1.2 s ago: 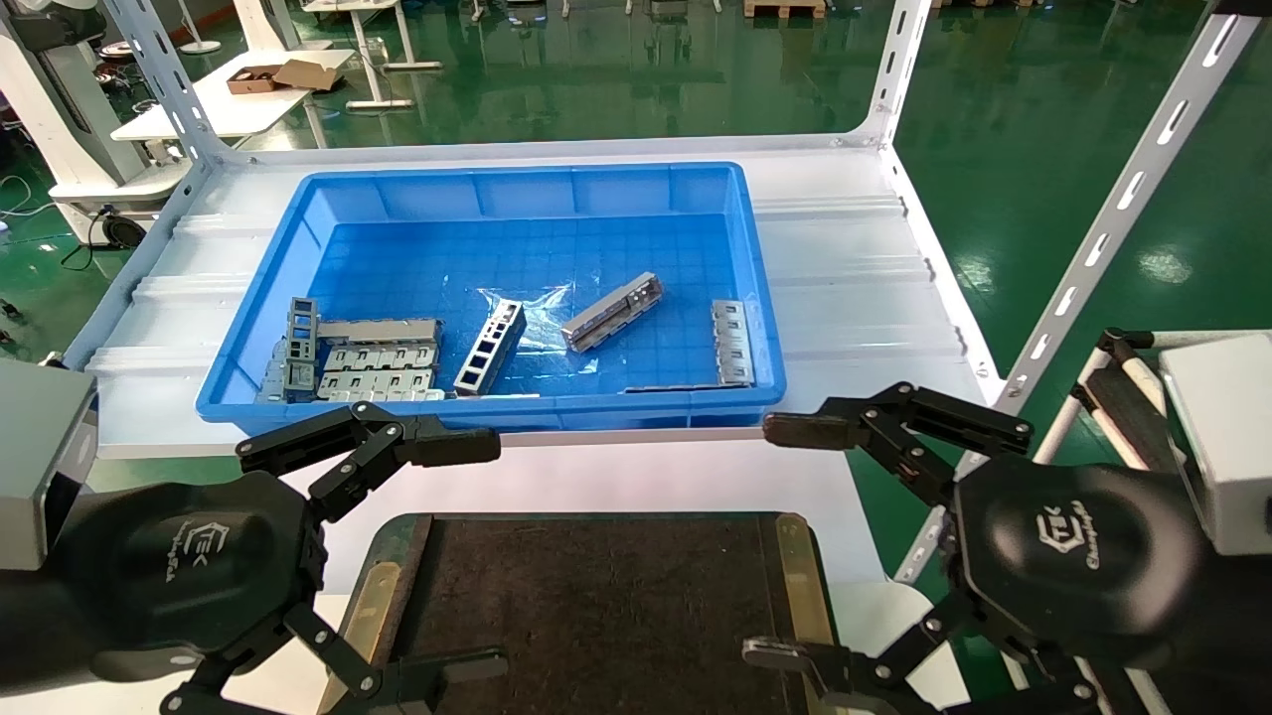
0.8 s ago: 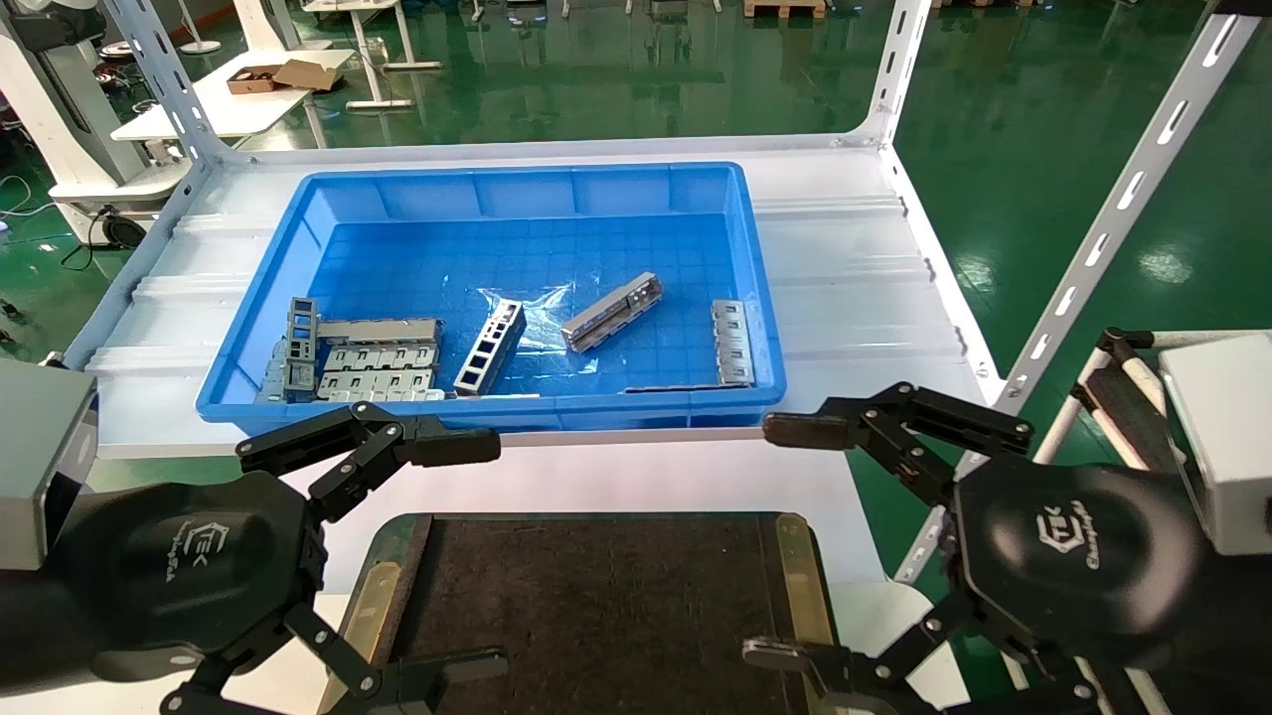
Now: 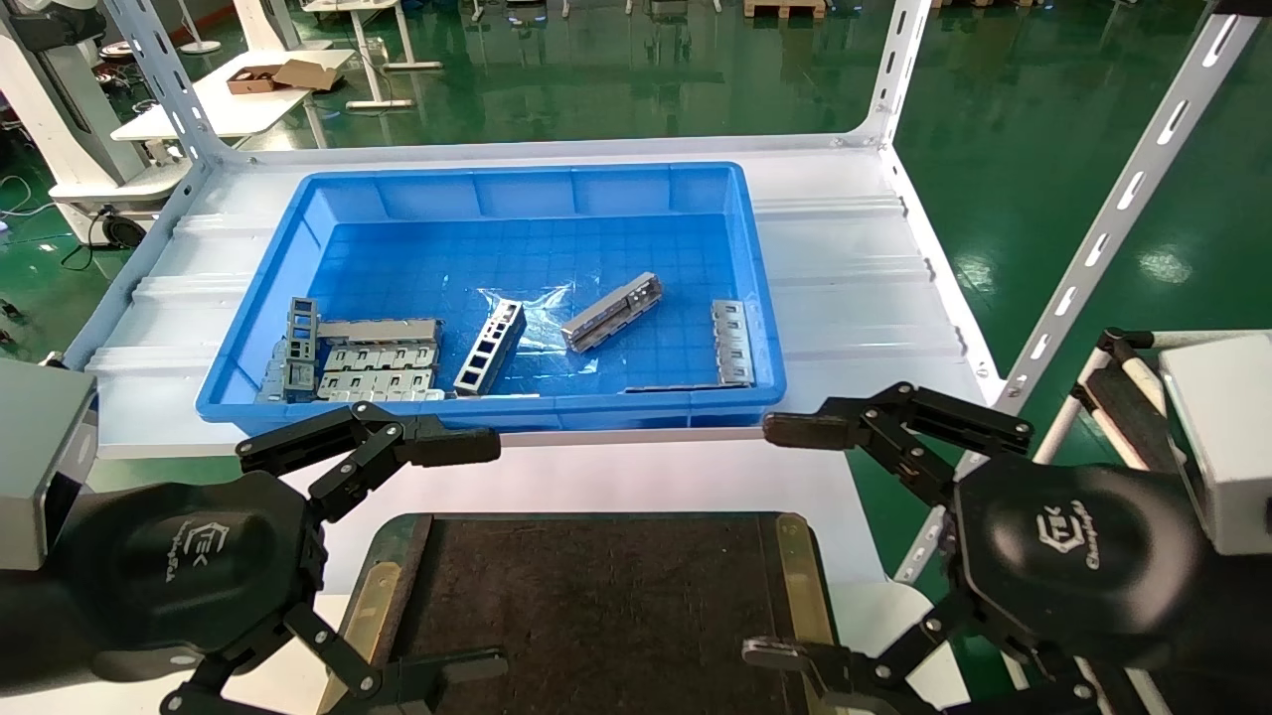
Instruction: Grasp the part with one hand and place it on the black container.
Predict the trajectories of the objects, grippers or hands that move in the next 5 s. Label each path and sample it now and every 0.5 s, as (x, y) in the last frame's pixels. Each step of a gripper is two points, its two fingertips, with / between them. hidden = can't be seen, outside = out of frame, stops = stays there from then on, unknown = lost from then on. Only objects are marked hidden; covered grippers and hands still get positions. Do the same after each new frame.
grey metal bracket: (612, 312) (612, 312) (612, 312) (612, 312) (612, 312) (612, 312) (612, 312) (612, 312) (611, 311) (613, 296) (655, 320)
robot's left gripper: (428, 634)/(436, 454) (427, 634)/(435, 454) (457, 578)/(452, 419) (518, 420)/(488, 314) (583, 307)/(539, 238) (620, 289)/(574, 234) (616, 311)/(568, 260) (605, 327)/(559, 282) (592, 331)/(558, 299) (586, 317)/(571, 304) (620, 279)/(611, 271)
robot's right gripper: (772, 620)/(783, 450) (772, 620)/(783, 450) (772, 620)/(783, 450) (772, 620)/(783, 450) (772, 620)/(783, 450) (772, 620)/(783, 450) (772, 620)/(783, 450) (769, 614)/(780, 453) (755, 588)/(764, 470) (744, 549)/(749, 501) (743, 530)/(744, 518)

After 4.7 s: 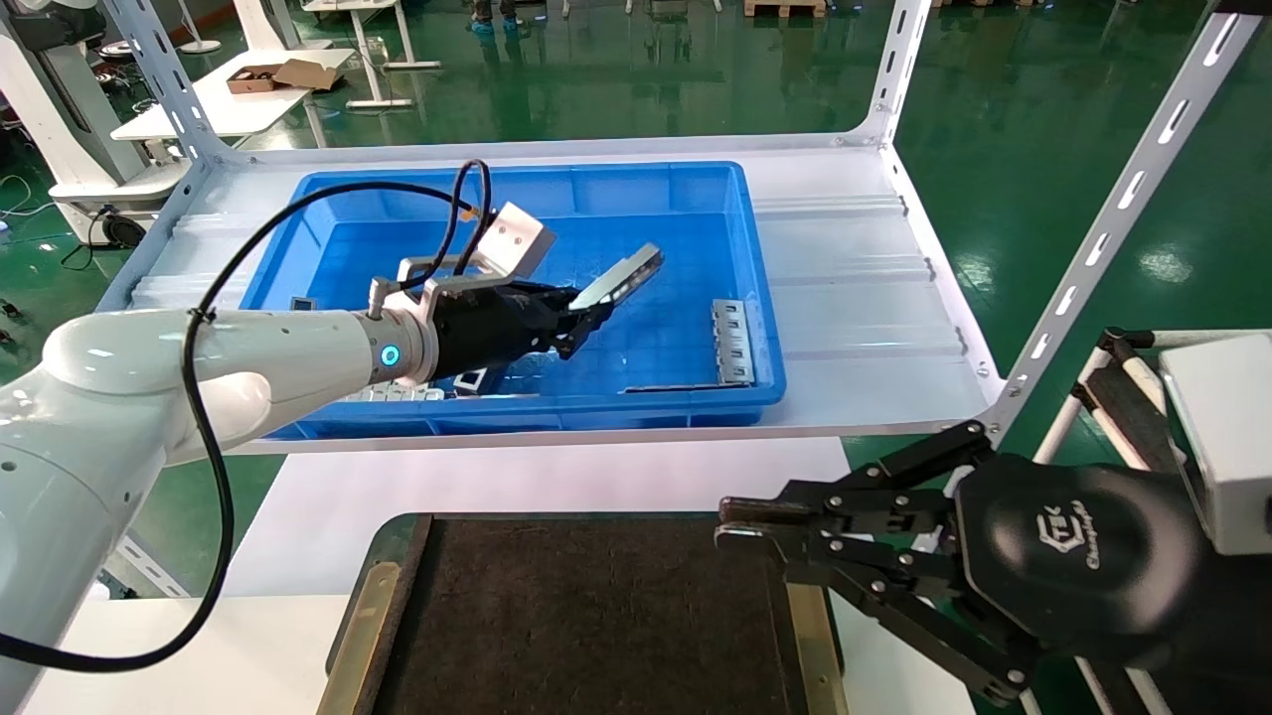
grey metal bracket: (614, 286) (683, 343) (751, 399) (711, 519) (672, 639) (644, 606) (612, 584) (612, 586) (618, 590) stops
robot's left gripper: (595, 301)/(584, 293) (641, 282)/(633, 273) (687, 423)/(682, 408) (673, 634)/(667, 619) (646, 666)/(638, 656) (629, 638)/(619, 634) (606, 619)/(596, 619) (606, 617)/(597, 619) (612, 621)/(600, 623) (611, 612)/(587, 616) (619, 603)/(573, 598)
robot's right gripper: (743, 539)/(746, 509) (743, 528)/(744, 520) (743, 528)/(744, 520) (743, 528)/(744, 520) (743, 528)/(744, 520) (743, 528)/(744, 520) (743, 528)/(744, 520) (743, 528)/(744, 520) (743, 530)/(744, 518) (744, 551)/(749, 499) (755, 590)/(765, 469)

